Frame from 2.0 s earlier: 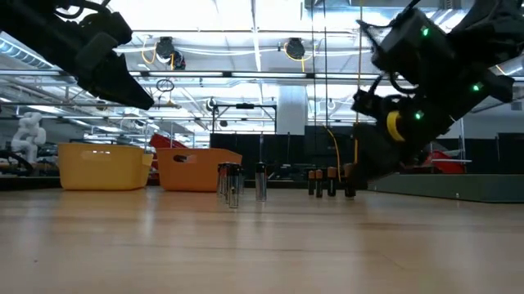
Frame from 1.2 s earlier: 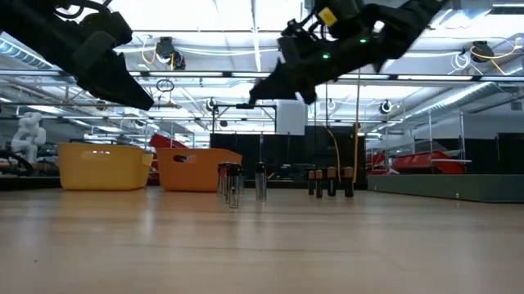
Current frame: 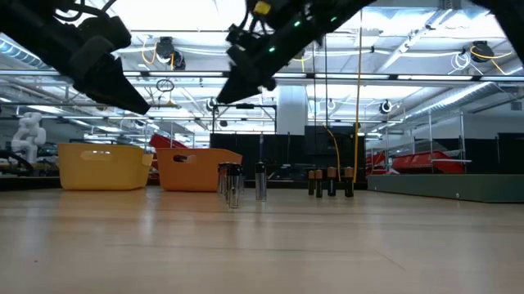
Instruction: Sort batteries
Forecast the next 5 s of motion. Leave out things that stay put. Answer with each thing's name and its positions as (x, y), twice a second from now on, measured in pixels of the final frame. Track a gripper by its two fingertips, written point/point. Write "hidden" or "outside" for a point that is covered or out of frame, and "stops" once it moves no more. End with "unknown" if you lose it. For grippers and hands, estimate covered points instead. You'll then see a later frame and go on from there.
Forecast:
black and copper battery: (349, 182) (349, 182) (349, 182) (349, 182) (349, 182) (349, 182) (348, 182) (342, 178) (310, 134) (236, 92) hidden
robot's right gripper: (219, 99)/(225, 101) (291, 123)/(298, 125) (324, 151)/(332, 151) (341, 163)/(349, 163) (343, 162)/(350, 163) (340, 167)/(348, 167) (338, 180)/(345, 179) (340, 181)/(341, 180) (311, 129)/(312, 129) (228, 76)/(229, 76) (190, 120)/(195, 121)

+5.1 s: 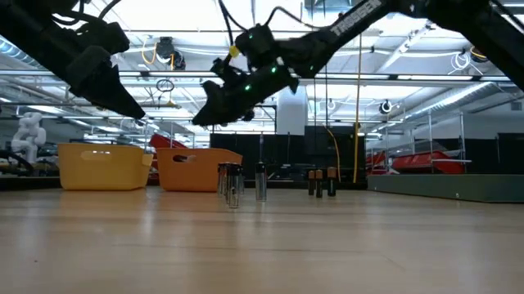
black and copper battery: (332, 181) (332, 181) (332, 181) (332, 181) (332, 181) (332, 181) (332, 179) (325, 134) (257, 118) hidden hidden
robot's left gripper: (142, 116)/(143, 115) (158, 96)/(160, 94) (197, 102)/(198, 94) (213, 132)/(216, 129) (218, 134)/(221, 132) (221, 126)/(223, 124) (224, 120)/(226, 116) (210, 87)/(212, 82) (183, 84)/(190, 81) (177, 99)/(183, 93) (183, 114)/(189, 106)
robot's right gripper: (193, 119)/(200, 120) (250, 75)/(254, 76) (317, 93)/(322, 97) (336, 117)/(342, 118) (342, 152)/(347, 154) (325, 173)/(333, 172) (329, 184)/(330, 184) (328, 137)/(329, 137) (253, 110)/(254, 110) (211, 130)/(214, 131) (231, 96)/(233, 97)

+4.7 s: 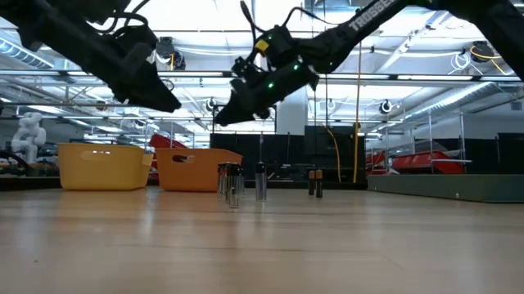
silver and black battery: (221, 180) (221, 180) (221, 180) (221, 180) (221, 180) (221, 180) (221, 180) (221, 180) (221, 180) (214, 180) (178, 142)
robot's left gripper: (175, 109)/(180, 105) (192, 116)/(196, 106) (195, 148)/(197, 142) (210, 162)/(212, 160) (220, 171)/(222, 170) (223, 175)/(225, 175) (223, 175)/(225, 175) (225, 173)/(227, 172) (225, 173)/(226, 172) (216, 173)/(217, 172) (183, 129)/(185, 129)
robot's right gripper: (214, 120)/(219, 121) (253, 109)/(255, 110) (293, 111)/(299, 113) (300, 123)/(306, 123) (301, 126)/(307, 126) stops

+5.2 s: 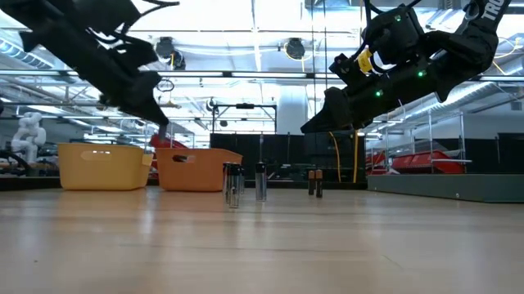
silver and black battery: (163, 128) (125, 136) hidden hidden hidden hidden hidden hidden hidden hidden hidden
robot's left gripper: (166, 122)/(167, 122) (130, 131)/(133, 131) (120, 142)/(123, 142) (121, 155)/(124, 155) (125, 169)/(128, 170) (128, 179)/(131, 180) (122, 181)/(128, 183) (130, 154)/(136, 156) (178, 128)/(180, 126) (202, 147)/(201, 144) (206, 177)/(204, 176)

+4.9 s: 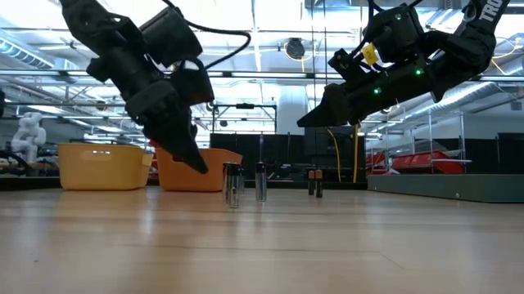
silver and black battery: (228, 183) (228, 183) (228, 183) (228, 183) (220, 172) (191, 129) hidden hidden hidden hidden hidden
robot's left gripper: (206, 172)/(204, 170) (220, 168)/(218, 166) (222, 168)/(220, 165) (233, 179)/(232, 177) (233, 181)/(233, 181) (182, 119)/(184, 120) (127, 143)/(129, 145) (120, 168)/(122, 169) (114, 183)/(116, 184) (117, 183)/(121, 186) (134, 154)/(138, 157)

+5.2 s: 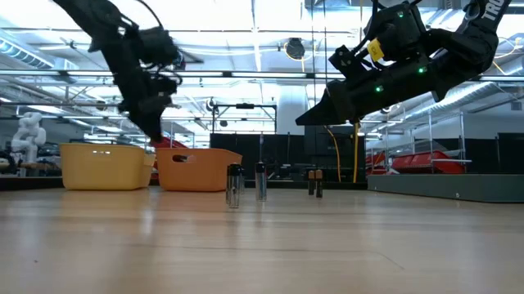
robot's left gripper: (155, 141)/(159, 142) (198, 123)/(197, 122) (207, 160)/(206, 158) (226, 177)/(227, 177) (231, 176)/(233, 176) (243, 165)/(246, 164) (241, 179)/(244, 179) (243, 172)/(244, 172) (197, 110)/(199, 110) (135, 138)/(137, 140) (132, 172)/(134, 174)

